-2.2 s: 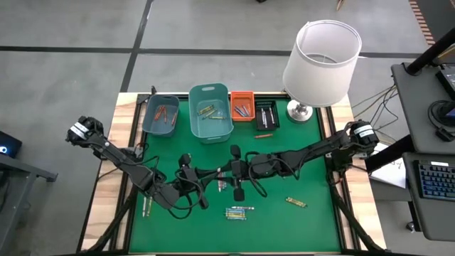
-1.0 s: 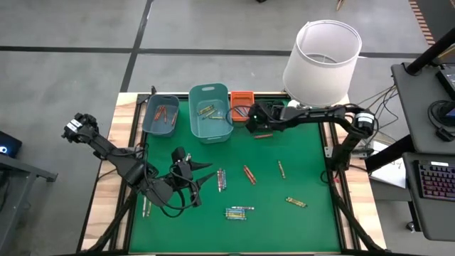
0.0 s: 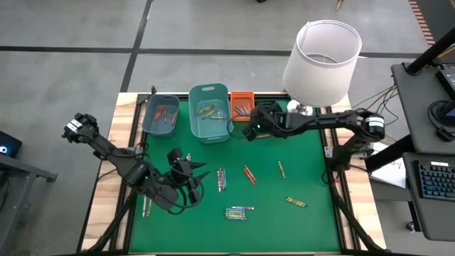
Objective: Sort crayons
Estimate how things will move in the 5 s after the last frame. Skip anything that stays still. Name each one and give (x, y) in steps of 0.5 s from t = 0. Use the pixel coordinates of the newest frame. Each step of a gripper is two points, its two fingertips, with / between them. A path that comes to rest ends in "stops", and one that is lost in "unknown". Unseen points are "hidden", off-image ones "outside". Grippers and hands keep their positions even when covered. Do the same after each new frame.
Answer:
yellow-green crayon: (149, 206) (149, 206) (149, 206) hidden hidden hidden hidden hidden (192, 194) (210, 180) hidden
robot's left gripper: (206, 163)/(209, 170) (194, 173)/(197, 178) (159, 195)/(163, 199) (151, 199)/(155, 202) (151, 200)/(155, 202) (149, 201)/(153, 203) (149, 201)/(152, 203) (156, 207)/(156, 207) (192, 195)/(192, 195) (213, 161)/(213, 161) (213, 121)/(213, 121)
robot's right gripper: (252, 119)/(255, 117) (248, 148)/(250, 144) (248, 158)/(250, 155) (248, 159)/(250, 155) (249, 161)/(251, 157) (249, 161)/(251, 157) (249, 161)/(251, 157) (250, 161)/(251, 158) (247, 166)/(248, 162) (245, 170)/(246, 166) (244, 169)/(245, 165)

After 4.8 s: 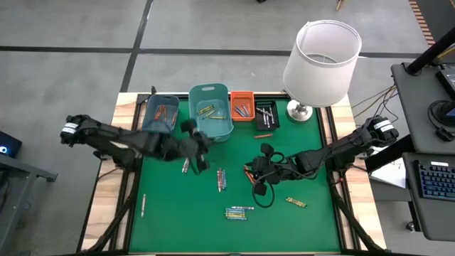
robot's left gripper: (215, 139)/(215, 139) (207, 100)/(207, 100) (209, 99)/(209, 99) (209, 97)/(209, 99) (212, 97)/(213, 99) (221, 109)/(222, 111) (221, 134)/(222, 136) (221, 147)/(221, 150) stops
robot's right gripper: (245, 170)/(246, 166) (239, 159)/(240, 155) (239, 144)/(240, 140) (241, 144)/(242, 141) (241, 145)/(242, 141) (248, 146)/(250, 143) (247, 161)/(248, 159) (248, 168)/(249, 167) (250, 166)/(250, 165) (247, 169)/(251, 165) (247, 169)/(250, 165)

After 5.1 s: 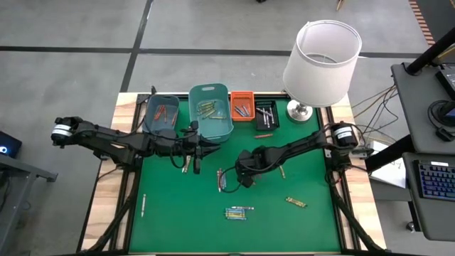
red crayon: hidden hidden hidden (235, 155) (232, 153) (231, 152) (225, 142) hidden hidden hidden hidden
robot's left gripper: (220, 145)/(220, 147) (220, 145)/(220, 147) (220, 146)/(220, 148) (217, 150)/(217, 157) (233, 154)/(233, 163) (235, 156)/(235, 157) (224, 145)/(224, 145) (169, 113)/(169, 113) (158, 113)/(160, 114) (163, 114)/(166, 115) (181, 142)/(184, 144)
robot's right gripper: (248, 170)/(251, 165) (249, 168)/(250, 166) (248, 162)/(248, 162) (234, 158)/(234, 157) (231, 154)/(231, 153) (231, 154)/(231, 154) (235, 145)/(237, 138) (237, 143)/(240, 135) stops

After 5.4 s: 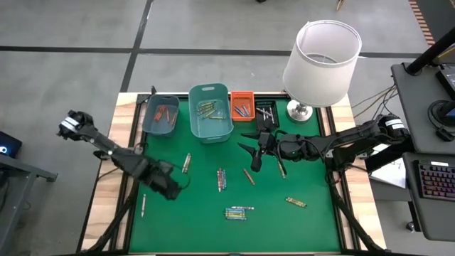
white crayon: (144, 206) hidden hidden hidden hidden (213, 183) (221, 170) (230, 160) (235, 159) hidden hidden
robot's left gripper: (164, 189)/(167, 191) (142, 201)/(146, 202) (141, 199)/(146, 200) (145, 198)/(148, 199) (152, 199)/(152, 199) (194, 182)/(194, 182) (221, 167)/(221, 167) (230, 159)/(230, 159) (235, 159)/(235, 159) (234, 156)/(235, 162) (220, 142)/(222, 150)
robot's right gripper: (238, 143)/(240, 135) (238, 144)/(241, 137) (238, 149)/(240, 141) (239, 150)/(241, 142) (239, 150)/(241, 142) (238, 154)/(239, 146) (232, 171)/(230, 163) (230, 167)/(229, 158) (230, 164)/(229, 157) (230, 161)/(229, 160) (241, 127)/(241, 127)

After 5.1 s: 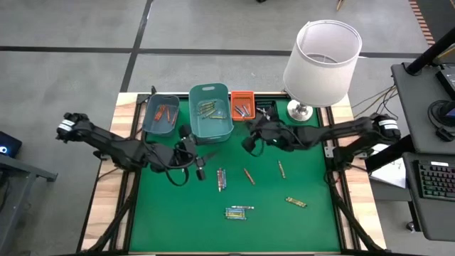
robot's left gripper: (217, 140)/(220, 148) (213, 138)/(216, 146) (212, 139)/(215, 147) (199, 143)/(203, 149) (192, 147)/(195, 152) (192, 148)/(196, 153) (193, 147)/(196, 153) (193, 146)/(197, 151) (196, 144)/(199, 150) stops
robot's right gripper: (244, 122)/(244, 121) (262, 113)/(263, 113) (261, 112)/(263, 111) (258, 124)/(260, 122) (255, 140)/(257, 137) (255, 140)/(257, 137) (254, 139)/(256, 136) (246, 129)/(248, 127) (258, 161)/(259, 159) (282, 166)/(283, 165) (286, 168)/(291, 164)

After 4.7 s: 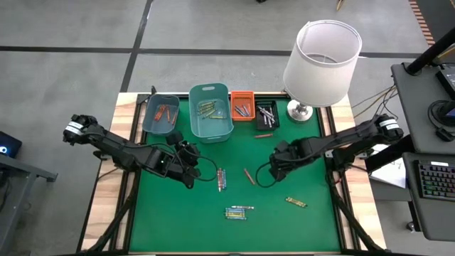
yellow-green crayon: hidden hidden hidden hidden hidden hidden (242, 162) (238, 163) (235, 164) (234, 164) (232, 144)
robot's left gripper: (197, 144)/(200, 150) (198, 144)/(201, 150) (198, 144)/(201, 150) (200, 145)/(203, 151) (202, 145)/(205, 151) (222, 170)/(222, 176) (224, 158)/(225, 167) (232, 159)/(233, 168) (239, 160)/(240, 166) (239, 162)/(239, 162) (234, 144)/(234, 144)
robot's right gripper: (284, 166)/(287, 164) (279, 170)/(284, 167) (281, 169)/(286, 167) (282, 169)/(285, 168) (282, 168)/(282, 168) (262, 167)/(262, 167) (241, 163)/(241, 163) (235, 166)/(235, 165) (235, 166)/(235, 166) (235, 166)/(234, 162) (238, 154)/(241, 146)

